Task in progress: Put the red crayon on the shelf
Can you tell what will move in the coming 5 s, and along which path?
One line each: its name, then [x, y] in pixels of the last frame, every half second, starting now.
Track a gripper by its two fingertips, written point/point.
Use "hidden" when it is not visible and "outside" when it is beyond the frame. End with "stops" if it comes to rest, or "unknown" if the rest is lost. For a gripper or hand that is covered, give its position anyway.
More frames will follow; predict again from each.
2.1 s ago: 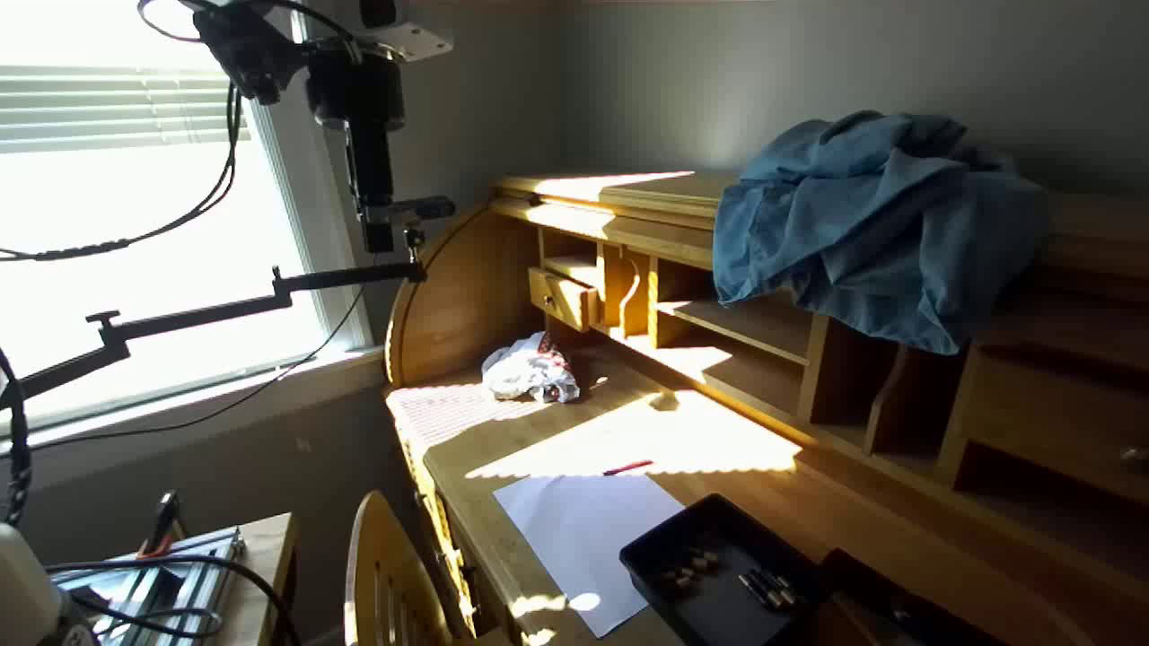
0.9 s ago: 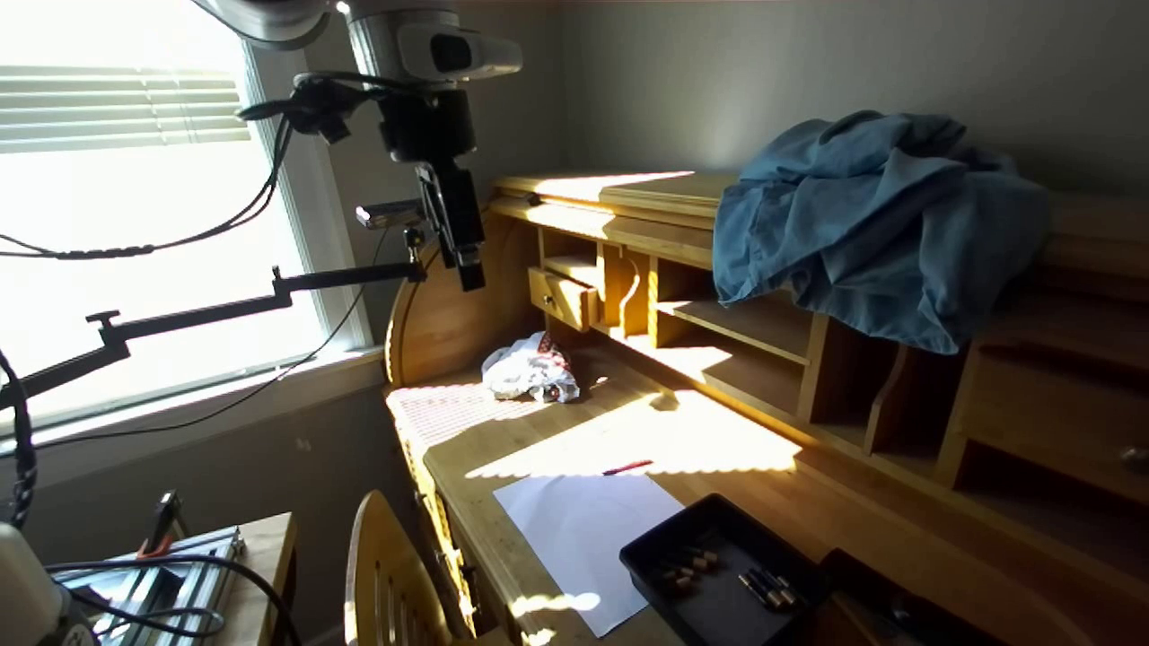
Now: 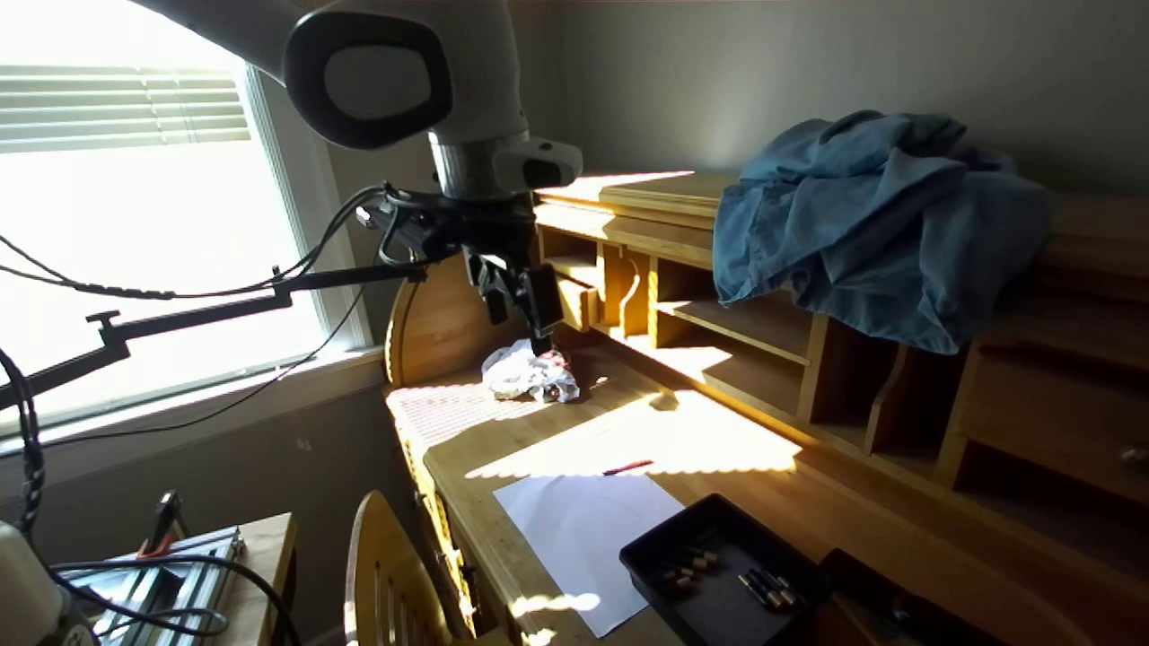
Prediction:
gripper: [544, 352]/[504, 324] [554, 357]/[509, 333] [581, 394]/[532, 370] [578, 426]/[534, 397] [579, 437]/[538, 405] [609, 465]/[572, 431] [632, 464]/[596, 431] [641, 465]/[605, 433] [640, 468]/[605, 436] stops

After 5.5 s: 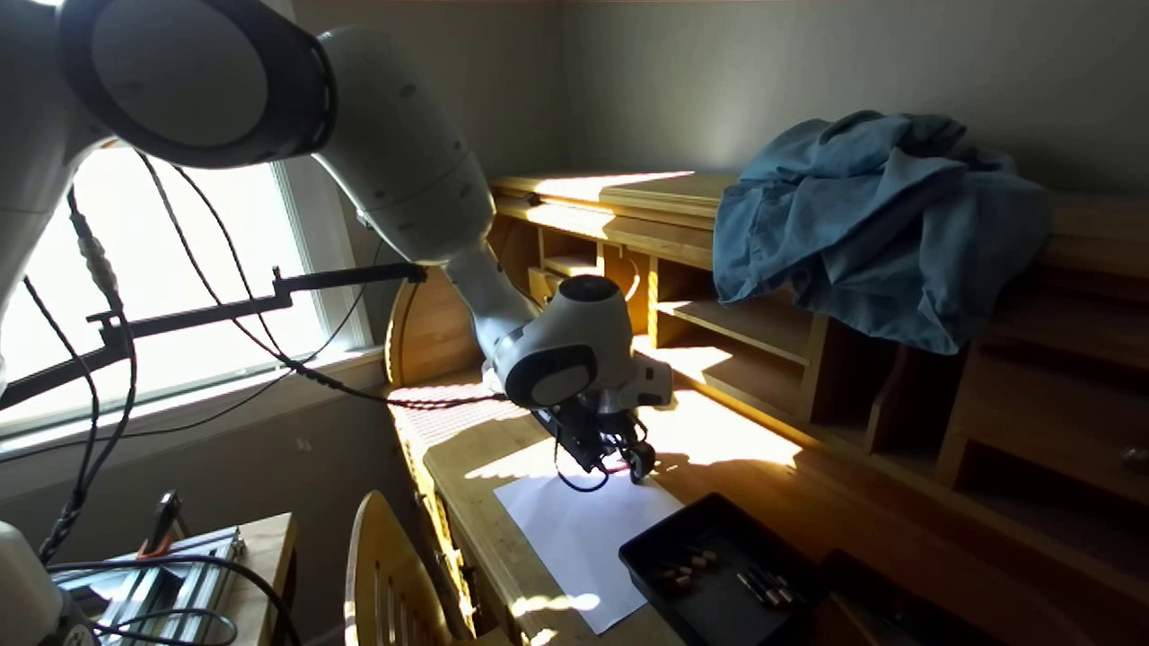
red crayon: [627, 468] [628, 468] [630, 468] [631, 468] [637, 459] [651, 440] [672, 421] [689, 401] [702, 387] [713, 380] [721, 380]
gripper: [636, 479]/[611, 455] [635, 472]/[622, 461] [629, 467]/[626, 464] [631, 466]/[627, 463] [635, 459]/[632, 457] [649, 443]/[646, 440] [672, 421]/[668, 419] [690, 402]/[686, 400] [701, 386]/[697, 384] [714, 381]/[710, 380] [719, 385]/[715, 383]

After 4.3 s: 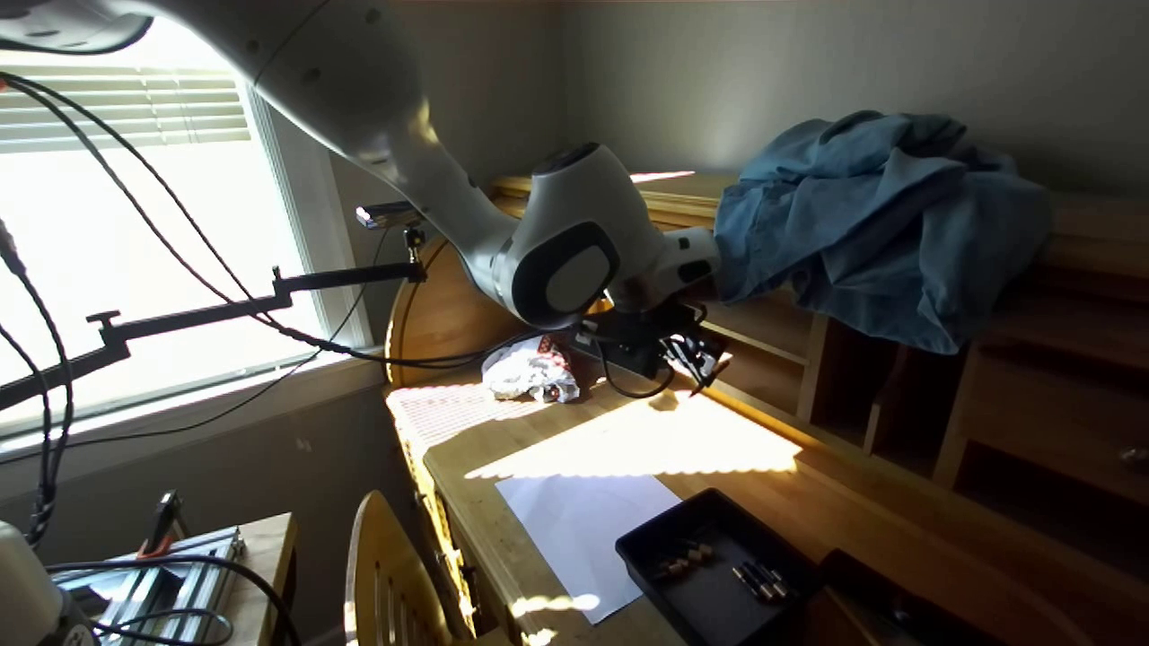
red crayon: [709, 380] [717, 380] [725, 379] [734, 376] [739, 374] [745, 379] [751, 386] stops
gripper: [709, 381]/[704, 380] [718, 383]/[713, 381] [723, 384]/[719, 382] [732, 377]/[727, 376] [735, 376]/[730, 374] [747, 373]/[732, 369] [762, 373]/[719, 361] [754, 383]/[707, 360] [715, 399]/[677, 373] [668, 403]/[635, 376] [622, 415]/[592, 387]

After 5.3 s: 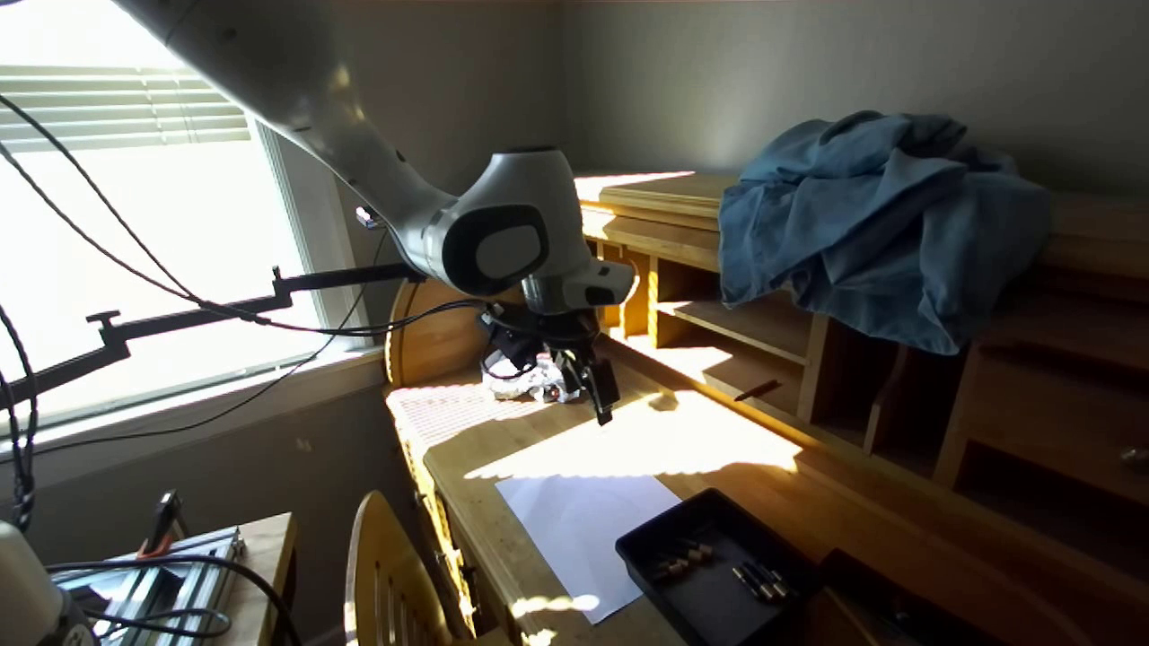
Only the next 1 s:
gripper: [606, 421]/[576, 392] [586, 426]/[557, 396] [579, 428]/[550, 397]

